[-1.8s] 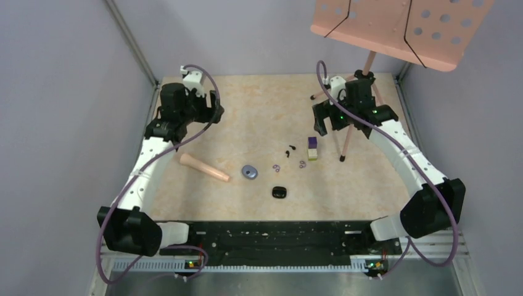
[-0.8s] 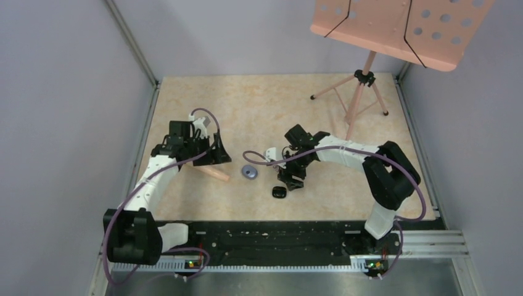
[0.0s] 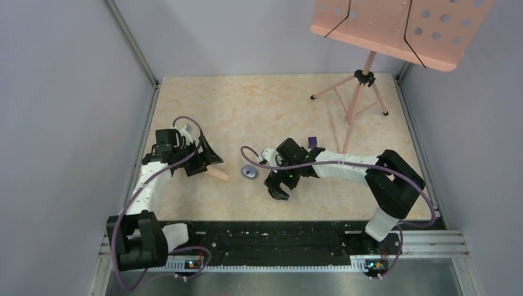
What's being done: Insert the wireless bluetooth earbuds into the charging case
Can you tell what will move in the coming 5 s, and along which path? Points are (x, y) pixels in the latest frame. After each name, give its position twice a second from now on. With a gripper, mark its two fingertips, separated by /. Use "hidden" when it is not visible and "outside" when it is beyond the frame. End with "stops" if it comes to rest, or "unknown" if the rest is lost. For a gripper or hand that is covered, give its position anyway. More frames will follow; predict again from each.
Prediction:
black charging case: (279, 192) (279, 192) (279, 192) hidden hidden hidden hidden (266, 153) (264, 157) (263, 154) (262, 151)
robot's left gripper: (207, 169)/(222, 161) (208, 171)/(222, 163) (209, 172)/(222, 163) (237, 165)/(248, 162) (258, 143)/(264, 146) (265, 145)/(269, 147) (268, 146)/(270, 147) (262, 152)/(263, 156) (259, 156)/(259, 161) (261, 151)/(261, 156) (261, 148)/(263, 155)
robot's right gripper: (277, 198)/(285, 179) (271, 200)/(283, 186) (276, 192)/(280, 187) (274, 175)/(277, 166) (269, 153)/(272, 143) (269, 149)/(273, 139) (269, 154)/(276, 136) (279, 151)/(286, 129) (270, 160)/(272, 143) (266, 155)/(267, 146) (266, 151)/(267, 147)

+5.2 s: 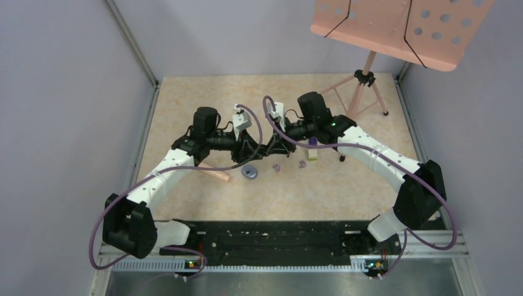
robot's right gripper: (267, 151)/(267, 147) (268, 150)/(268, 146) (267, 149)/(268, 145) (267, 149)/(268, 145) (268, 149)/(269, 143) (270, 143)/(273, 136) (272, 141)/(276, 131) (272, 149)/(274, 136) (271, 152)/(271, 145) (270, 147)/(270, 145) (270, 145)/(271, 144)

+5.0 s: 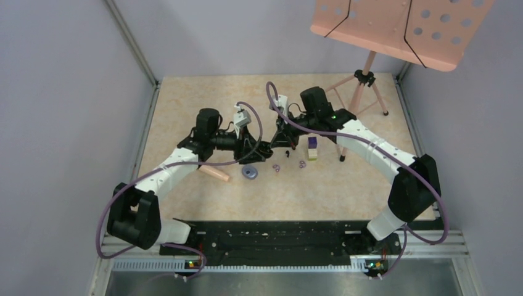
black charging case: (265, 150) (267, 146) (268, 144) (267, 143) (268, 145) (265, 146) (256, 146) (243, 146) stops
robot's left gripper: (264, 150)/(266, 159) (262, 150)/(266, 158) (264, 145)/(267, 152) (266, 146)/(269, 152) (268, 146)/(269, 149) (268, 151)/(269, 155) (256, 147)/(257, 151) (242, 148)/(245, 151) (242, 152)/(244, 156) stops
robot's right gripper: (270, 145)/(271, 144) (273, 141)/(273, 141) (274, 140)/(274, 139) (273, 138)/(273, 138) (274, 139)/(274, 139) (276, 146)/(279, 138) (284, 141)/(287, 135) (283, 150)/(287, 148) (285, 147)/(290, 143) (286, 151)/(291, 148) (285, 153)/(290, 149)

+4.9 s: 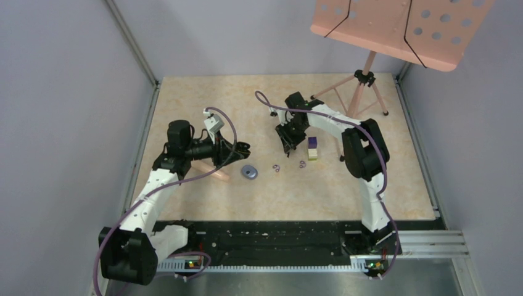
black charging case: (243, 150) (242, 150) (242, 150) (247, 144) (251, 137) (255, 138) (254, 134) (253, 132) (251, 130) stops
black earbud: (288, 153) (288, 153) (288, 153) (283, 132) (279, 112) (260, 122) (251, 125) (249, 125) (247, 125) (246, 125) hidden
robot's left gripper: (241, 152)/(243, 155) (241, 152)/(243, 155) (241, 152)/(243, 156) (242, 153)/(244, 156) (249, 139)/(250, 143) (253, 140)/(253, 144) (253, 134)/(253, 138) (252, 133)/(252, 137) stops
robot's right gripper: (285, 152)/(290, 149) (285, 153)/(288, 150) (285, 154)/(288, 152) (285, 150)/(287, 148) (279, 109)/(281, 105) (257, 125)/(258, 120) (251, 124)/(252, 119) (249, 123)/(250, 119) (243, 129)/(244, 125) (243, 126)/(244, 122) (243, 125)/(244, 121)

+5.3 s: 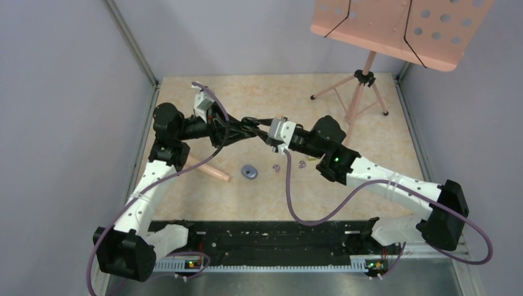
robot's right gripper: (244, 123)/(245, 119) (244, 121)/(246, 117) (241, 120)/(243, 116) (240, 121)/(242, 117) (241, 121)/(242, 118) (239, 126)/(243, 115) (251, 129)/(258, 106) (257, 121)/(262, 109) (257, 126)/(259, 117) (259, 122)/(260, 113) (254, 124)/(255, 117)

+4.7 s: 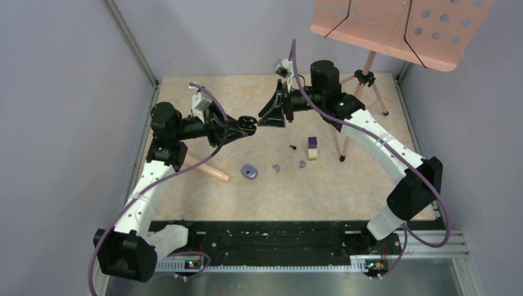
black charging case: (248, 125) (247, 125) (247, 124) (246, 123) (247, 121) (250, 123) (254, 127) (257, 131) stops
robot's left gripper: (246, 127)/(247, 132) (247, 127)/(247, 132) (246, 126)/(247, 130) (246, 125)/(247, 130) (245, 124)/(247, 129) (241, 128)/(247, 139) (239, 117)/(243, 124) (248, 121)/(251, 120) (251, 128)/(255, 126) stops

